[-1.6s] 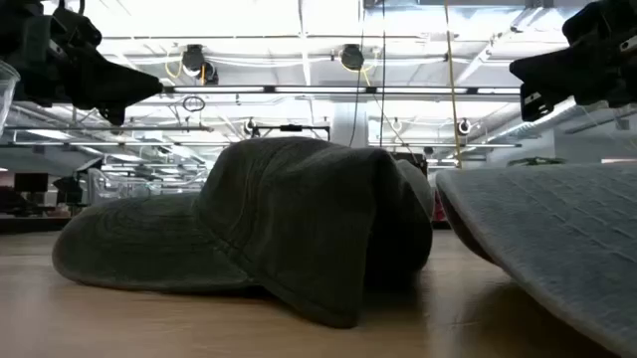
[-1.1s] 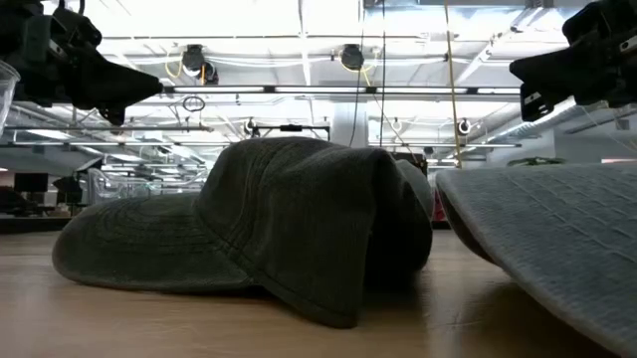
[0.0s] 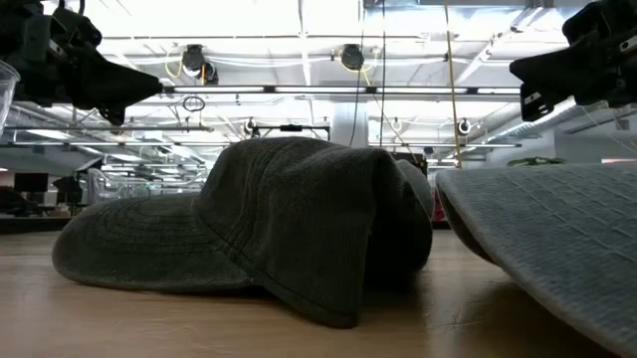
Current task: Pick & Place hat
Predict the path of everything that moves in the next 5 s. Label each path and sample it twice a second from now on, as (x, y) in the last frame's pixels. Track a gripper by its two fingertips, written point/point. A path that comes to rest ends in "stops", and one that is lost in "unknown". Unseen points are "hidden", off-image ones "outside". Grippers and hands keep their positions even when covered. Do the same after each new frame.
robot's right gripper: (516, 86)/(516, 86) (516, 86)/(516, 86) (516, 86)/(516, 86) (516, 86)/(516, 86) (516, 86)/(516, 86) (516, 86)/(516, 86) (516, 86)/(516, 86) (516, 86)/(516, 86) (516, 86)/(516, 86) (497, 38)/(497, 38) (452, 69)/(448, 84)

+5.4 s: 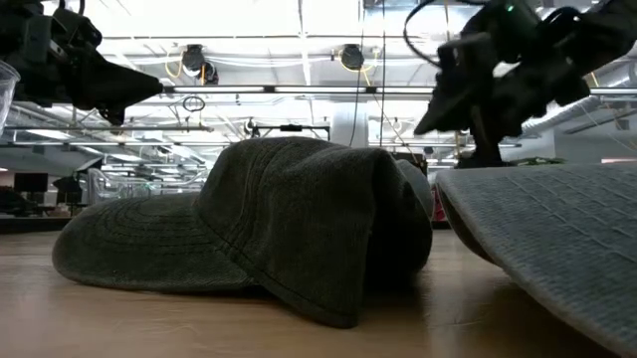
grey baseball cap: (360, 204) (355, 197) (342, 157) (339, 84) (328, 24) (328, 28) (280, 17) (255, 15) (237, 12) (223, 5) (211, 13)
robot's left gripper: (161, 87)/(156, 81) (161, 87)/(156, 81) (161, 87)/(156, 81) (161, 80)/(157, 75) (156, 38)/(150, 25) (178, 72)/(169, 36) (200, 78)/(189, 29) (219, 51)/(207, 7) outside outside (140, 14)/(140, 14)
robot's right gripper: (416, 139)/(435, 187) (370, 168)/(391, 210) (359, 120)/(361, 142) (361, 25)/(360, 29) outside outside outside outside outside outside/(314, 2) outside/(327, 10)

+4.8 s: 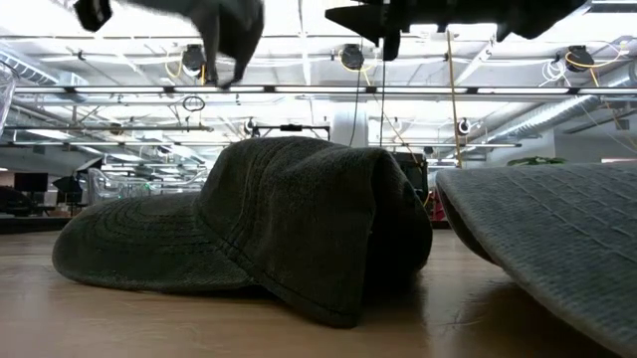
grey baseball cap: (207, 14) (218, 11) (219, 43) (202, 114) (188, 149) (187, 160) (186, 171) (190, 170) (194, 167) (199, 164) (186, 177)
robot's left gripper: outside (140, 34)/(140, 34) outside (191, 96)/(191, 95) (161, 119)/(162, 118) (170, 140)/(171, 140) (165, 160)/(165, 160) (189, 135)/(190, 135) (200, 111)/(200, 111) (186, 139)/(187, 138) (163, 159)/(169, 156)

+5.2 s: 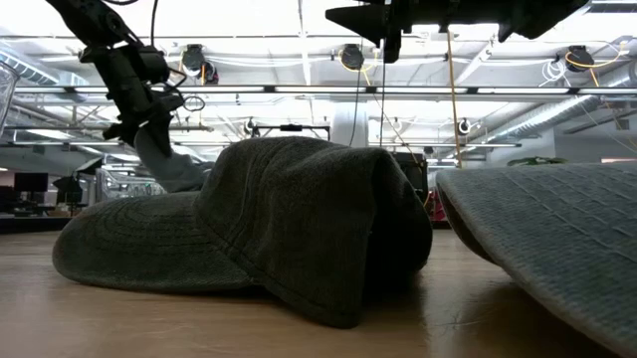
grey baseball cap: (185, 177) (184, 177) (187, 179) (189, 182) (189, 189) (189, 189) stops
robot's left gripper: (159, 161)/(171, 156) (154, 162)/(174, 153) (154, 152)/(172, 144) (145, 142)/(154, 135) (156, 114)/(162, 110) (178, 160)/(178, 160) (209, 180)/(209, 180) (197, 192)/(197, 192) (173, 150)/(173, 150) (170, 204)/(171, 204) (187, 151)/(187, 151)

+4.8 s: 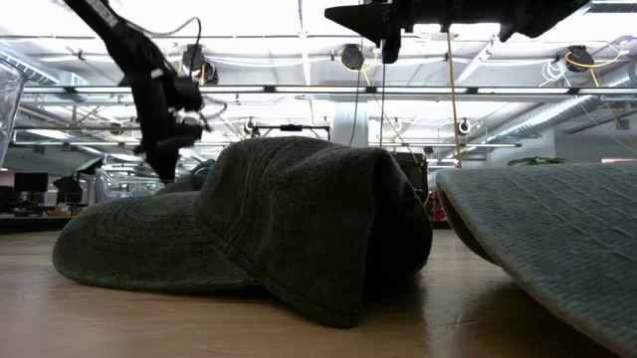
grey baseball cap: hidden hidden hidden hidden hidden hidden hidden hidden (456, 52) (423, 42) (383, 30)
grey cap with stitched brim: (562, 239) (562, 239) (562, 239) (562, 239) (563, 239) (567, 239) (567, 239) (542, 244) (532, 246) stops
robot's left gripper: (173, 187)/(174, 188) (214, 82)/(215, 80) (211, 65)/(215, 53) (210, 67)/(215, 51) (210, 67)/(215, 51) (210, 66)/(215, 51) (210, 67)/(215, 51) (210, 67)/(215, 51) (217, 54)/(224, 37) (217, 63)/(225, 44) (268, 43)/outside
robot's right gripper: outside/(326, 9) outside/(367, 2) outside outside outside outside outside outside (508, 24)/(508, 24) (381, 18)/(381, 18) (367, 18)/(367, 18)

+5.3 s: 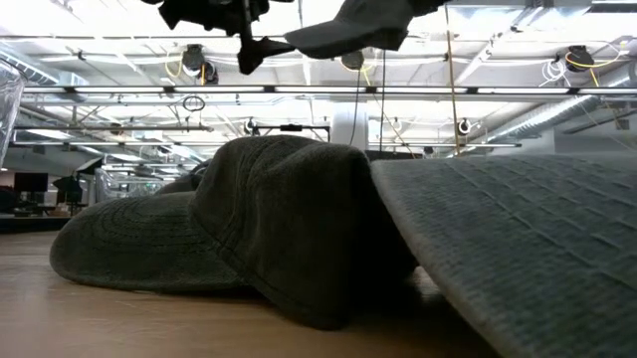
grey baseball cap: (358, 23) (357, 20) (355, 14) (322, 27) (283, 46) (240, 76) (193, 123) (174, 146) (174, 155) (173, 164) (172, 174)
robot's left gripper: (293, 47)/outside (300, 45)/(295, 11) (303, 35)/(306, 0) (315, 12)/(315, 10) (276, 8)/(276, 6) (198, 78)/(199, 77) (163, 109)/(163, 109) (153, 118)/(154, 117) (152, 90)/(153, 89) (157, 134)/(157, 133) (155, 154)/(157, 154)
robot's right gripper: (365, 0)/(365, 0) outside outside outside outside/(374, 3) outside/(376, 12) (363, 3)/(376, 17) stops

